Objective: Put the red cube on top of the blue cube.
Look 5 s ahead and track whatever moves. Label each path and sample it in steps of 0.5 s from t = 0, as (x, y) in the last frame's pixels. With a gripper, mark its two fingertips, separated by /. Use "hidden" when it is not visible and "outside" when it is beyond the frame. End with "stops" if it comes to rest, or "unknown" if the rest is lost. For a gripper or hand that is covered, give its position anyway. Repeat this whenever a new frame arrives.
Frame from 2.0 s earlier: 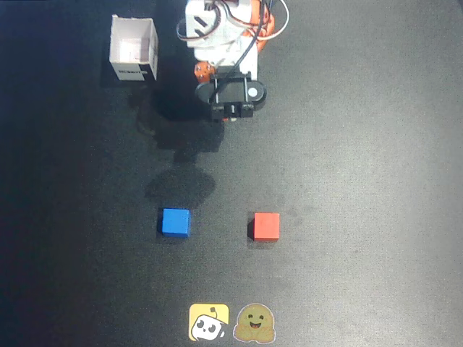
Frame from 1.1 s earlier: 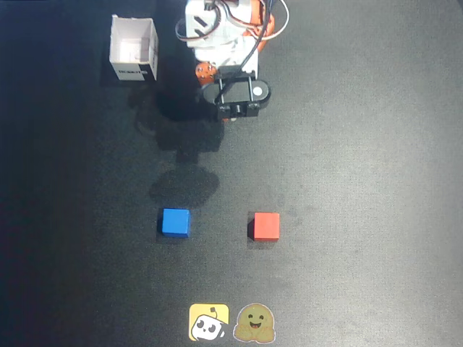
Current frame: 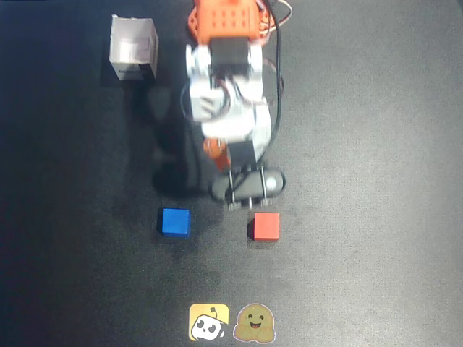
red cube: (266, 226) hidden hidden (266, 226) (266, 226) (266, 226) (267, 226) (270, 225) (262, 220) (250, 218) (229, 212)
gripper: (242, 172)/(236, 172) (252, 202)/(246, 202) (269, 209)/(261, 210) (280, 217)/(253, 220) (282, 224)/(242, 227) (285, 224)/(246, 225) (287, 229)/(250, 230) (287, 230)/(268, 230) (277, 221)/(258, 220) (263, 215)/(245, 213) (242, 213)/(223, 209)

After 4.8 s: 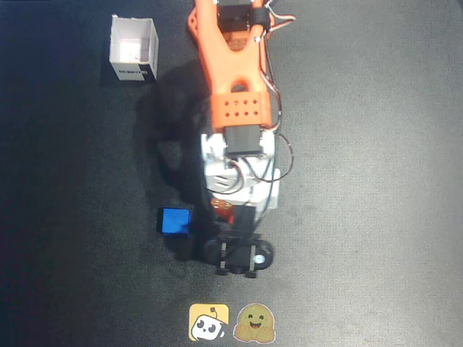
red cube: (239, 218) (213, 204) (190, 194) (174, 200) (167, 217) (174, 226) (172, 226) (171, 225) stops
gripper: (253, 216)/(234, 213) (227, 207)/(208, 202) (201, 197)/(183, 190) (187, 204)/(169, 196) (180, 224)/(163, 215) (187, 233)/(169, 225) (185, 232)/(168, 224) (183, 228)/(166, 220) (181, 228)/(163, 220) (181, 229)/(163, 220) (181, 229)/(159, 218)

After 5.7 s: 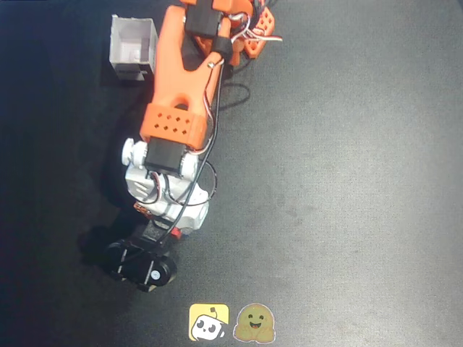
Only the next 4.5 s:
gripper: (184, 229)/(160, 218) (183, 223)/(164, 214) (183, 225)/(164, 216) (184, 228)/(165, 220) (186, 227)/(163, 217) (187, 223)/(153, 209) (197, 205)/(168, 195) (206, 169)/(206, 169) (228, 135)/(228, 135) (230, 117)/(230, 117)

